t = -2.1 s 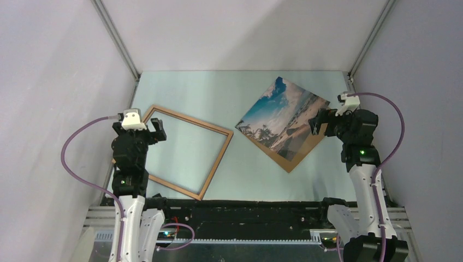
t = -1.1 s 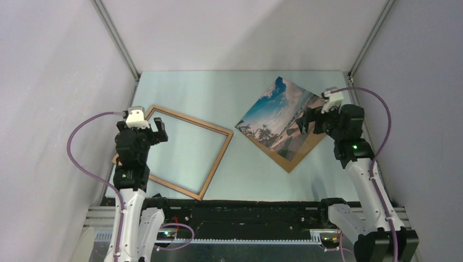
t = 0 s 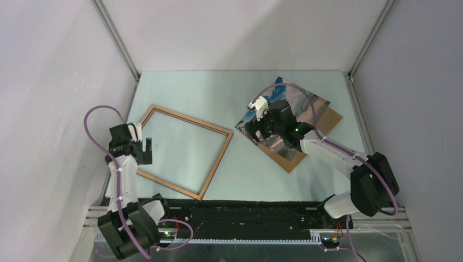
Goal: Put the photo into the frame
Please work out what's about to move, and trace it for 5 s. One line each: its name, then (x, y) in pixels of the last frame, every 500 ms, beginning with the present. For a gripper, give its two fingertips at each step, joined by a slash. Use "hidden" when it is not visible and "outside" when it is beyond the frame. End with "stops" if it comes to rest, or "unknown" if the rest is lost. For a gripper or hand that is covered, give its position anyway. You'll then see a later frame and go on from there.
wooden picture frame: (175, 148) (175, 148) (175, 148) (178, 147) (180, 142) (182, 137) (184, 131) stops
robot's left gripper: (123, 162)/(145, 161) (119, 173)/(139, 169) (124, 174)/(140, 168) (129, 167)/(141, 164) (128, 150)/(136, 149) (135, 121)/(141, 122) (152, 107)/(156, 109) (157, 108)/(162, 111) (150, 102)/(168, 108) (184, 90)/(202, 98) (220, 89)/(236, 95)
robot's right gripper: (248, 135)/(261, 121) (245, 140)/(257, 125) (244, 141)/(257, 126) (245, 142)/(257, 127) (245, 141)/(258, 127) (249, 138)/(262, 124) (272, 122)/(289, 111) (294, 123)/(313, 118) (311, 123)/(331, 124) (314, 124)/(333, 128) (315, 132)/(331, 140)

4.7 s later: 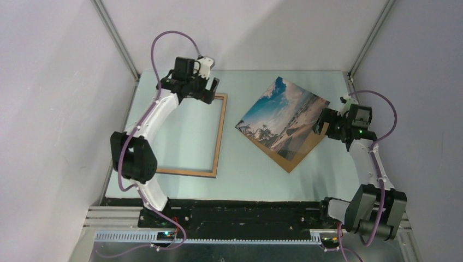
robot's left gripper: (197, 89)/(214, 97) (227, 94)/(242, 99) (250, 102)/(264, 107) (259, 108)/(273, 112) (260, 112)/(274, 113) (262, 115)/(277, 116) (264, 122)/(279, 126) (248, 115)/(264, 119) (245, 117)/(261, 120) (245, 124)/(261, 129) (243, 129)/(259, 134)
robot's right gripper: (313, 127)/(332, 132) (316, 134)/(331, 143) (317, 136)/(330, 147) (314, 132)/(324, 142) stops

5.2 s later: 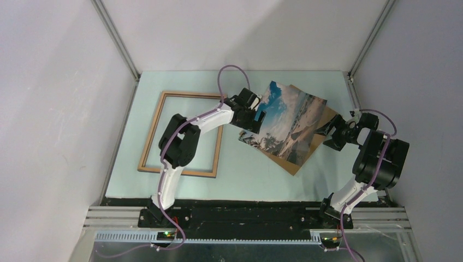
clear glazing sheet: (289, 124) (289, 124) (289, 124) (289, 124) (290, 126) (292, 127) (294, 128) (294, 129) (275, 119) (255, 113) (249, 113)
robot's left gripper: (242, 126)/(258, 132) (250, 116)/(266, 123) (254, 124)/(269, 130) (254, 125)/(269, 131) (258, 128)/(273, 134) (261, 130)/(275, 137) (266, 135)/(279, 142) (260, 132)/(273, 139) (233, 110)/(246, 115) (212, 103)/(224, 104) (217, 103)/(224, 104)
robot's right gripper: (315, 132)/(323, 142) (315, 132)/(323, 142) (315, 132)/(323, 142) (315, 132)/(323, 142) (316, 132)/(323, 142) (320, 135)/(324, 142) (319, 136)/(320, 139) (320, 131)/(320, 131) (306, 115)/(306, 115) (278, 103)/(278, 103) (271, 102)/(271, 102)

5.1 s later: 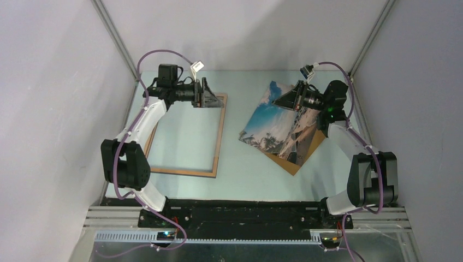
wooden picture frame: (186, 132) (186, 132) (186, 132) (186, 132) (186, 132) (186, 132) (186, 132) (186, 132) (186, 132) (191, 133) (204, 138)
clear glazing sheet: (248, 113) (247, 115) (245, 117) (233, 120) (212, 124) (193, 128) (184, 131) (183, 132) (183, 132) (187, 132) (198, 131)
robot's left gripper: (218, 105)/(224, 105) (219, 106)/(222, 105) (220, 105)/(220, 105) (210, 105)/(210, 105) (176, 108)/(176, 108) (162, 123)/(162, 123) (157, 126)/(157, 126) (159, 127)/(159, 127) (161, 126)/(161, 126) (165, 122)/(165, 122) (167, 115)/(167, 115)
robot's right gripper: (271, 102)/(271, 102) (270, 106)/(270, 106) (269, 109)/(269, 109) (267, 112)/(270, 114) (263, 112)/(270, 115) (235, 120)/(244, 120) (223, 129)/(233, 127) (217, 135)/(228, 133) (219, 134)/(227, 131) (225, 132)/(230, 130) (238, 131)/(241, 129)

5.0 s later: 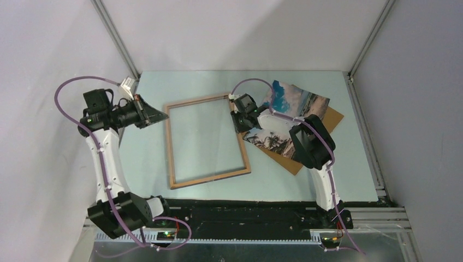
robot's left gripper: (167, 116)/(167, 116) (171, 116)/(171, 116) (172, 111)/(172, 111) (174, 110)/(174, 110) (178, 110)/(178, 110) (184, 113)/(184, 113) (184, 113)/(184, 113) (186, 114)/(186, 114) stops
robot's right gripper: (238, 131)/(241, 129) (243, 126)/(246, 125) (242, 125)/(244, 125) (238, 127)/(241, 126) (236, 121)/(246, 120) (247, 120)/(261, 120) stops

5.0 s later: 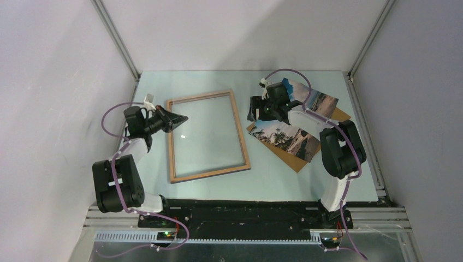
robot's right gripper: (249, 118)/(262, 117) (249, 118)/(262, 117) (248, 119)/(261, 117) (245, 121)/(258, 119) (243, 124)/(255, 121) (240, 130)/(248, 129) (240, 135)/(244, 134) stops

